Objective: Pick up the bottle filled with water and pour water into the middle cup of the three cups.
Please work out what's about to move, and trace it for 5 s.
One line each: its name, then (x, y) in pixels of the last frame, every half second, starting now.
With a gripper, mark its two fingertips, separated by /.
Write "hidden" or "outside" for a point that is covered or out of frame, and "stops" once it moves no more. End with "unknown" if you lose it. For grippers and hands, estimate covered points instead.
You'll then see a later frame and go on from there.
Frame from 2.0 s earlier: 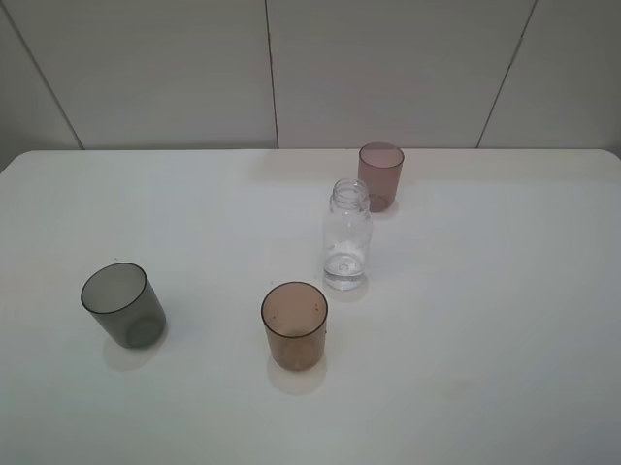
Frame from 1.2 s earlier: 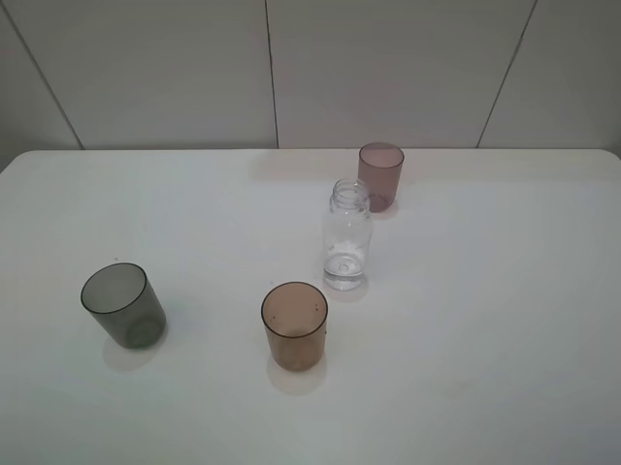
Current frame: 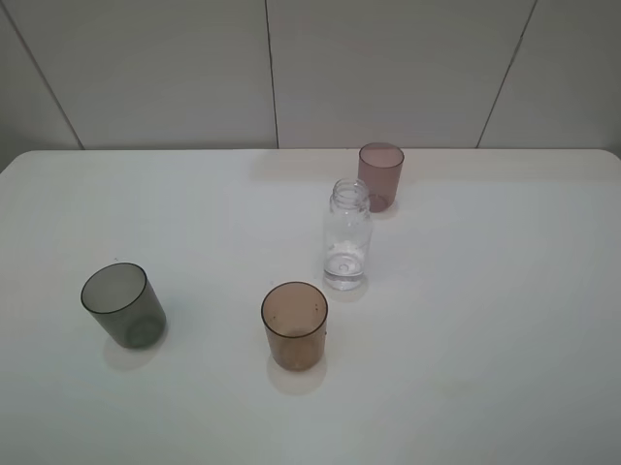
black robot gripper: outside outside (455, 142)/(497, 124) (415, 227)/(475, 187) (415, 246)/(472, 197) (385, 244)/(438, 188) (355, 238)/(410, 195) (340, 244)/(394, 209) (331, 250)/(385, 220) (325, 251)/(378, 222) (317, 242)/(369, 215)

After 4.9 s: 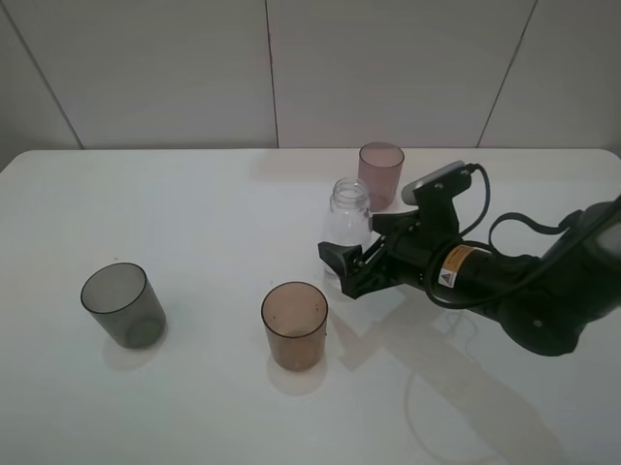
clear plastic bottle: (347, 235) (347, 235) (347, 235) (347, 235) (348, 232) (348, 220) (388, 202) (400, 212) (395, 237) (383, 228) (368, 217)
black robot gripper: (318, 244)/(370, 216) (312, 234)/(363, 209) (308, 243)/(357, 216) (304, 237)/(352, 214) (310, 234)/(347, 212) (310, 224)/(348, 201) (350, 220)/(384, 180) (363, 243)/(393, 187) (354, 268)/(382, 203) (344, 256)/(371, 191) (338, 245)/(358, 180)

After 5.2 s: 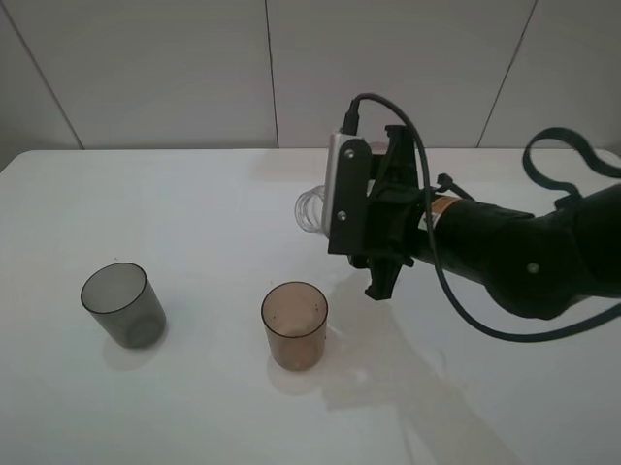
clear plastic bottle: (362, 214) (355, 233) (353, 240) (353, 242) (352, 239) (349, 236) (347, 232) (347, 227) (345, 224) (343, 221) (342, 215)
black robot gripper: (337, 242)/(353, 177) (336, 263)/(348, 198) (335, 270)/(343, 201) (335, 271)/(340, 203) (335, 268)/(331, 201) (337, 264)/(322, 199) (339, 260)/(321, 200) (340, 254)/(318, 193) (341, 251)/(315, 192) (342, 248)/(313, 189) (343, 241)/(313, 183)

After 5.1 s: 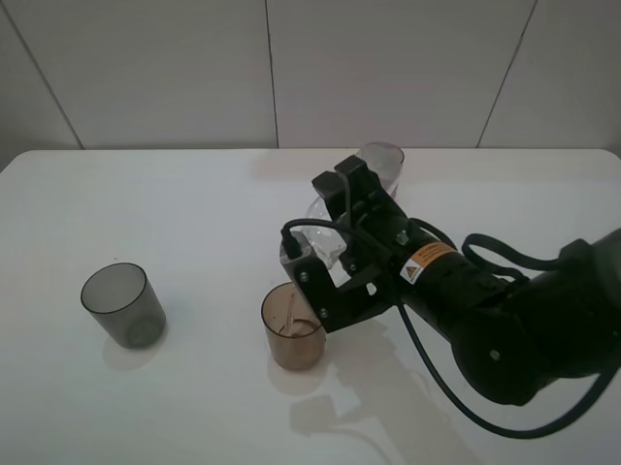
clear plastic bottle: (342, 213) (340, 210) (336, 207) (336, 201) (331, 201) (331, 197) (331, 196) (335, 218) (343, 238) (346, 238) (349, 233)
black robot gripper: (343, 239)/(312, 181) (343, 235)/(311, 177) (341, 230)/(302, 175) (342, 224)/(302, 170) (339, 223)/(295, 171) (339, 220)/(293, 170) (339, 219)/(292, 169) (337, 243)/(299, 189) (329, 268)/(324, 200) (323, 269)/(337, 199) (318, 263)/(345, 198)

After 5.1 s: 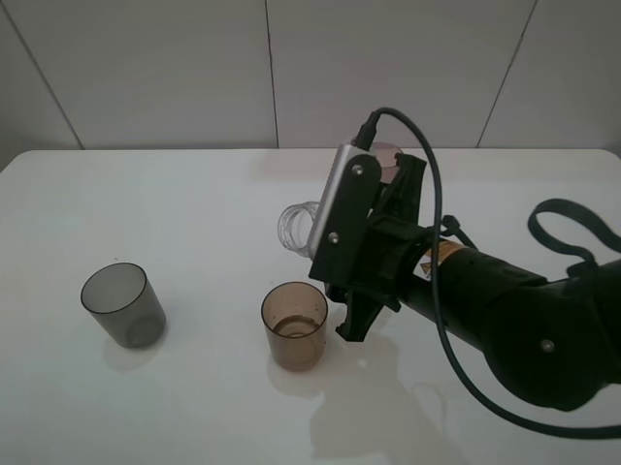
clear plastic bottle: (349, 232) (356, 196) (376, 177) (374, 205) (372, 233) (374, 238) (377, 242) stops
black robot gripper: (317, 262)/(346, 198) (313, 216)/(355, 167) (334, 189)/(384, 158) (334, 212)/(379, 185) (334, 234)/(375, 212) (330, 234)/(378, 210) (327, 234)/(382, 208) (352, 206)/(402, 185) (429, 181)/(473, 163) (562, 181)/(606, 160) outside

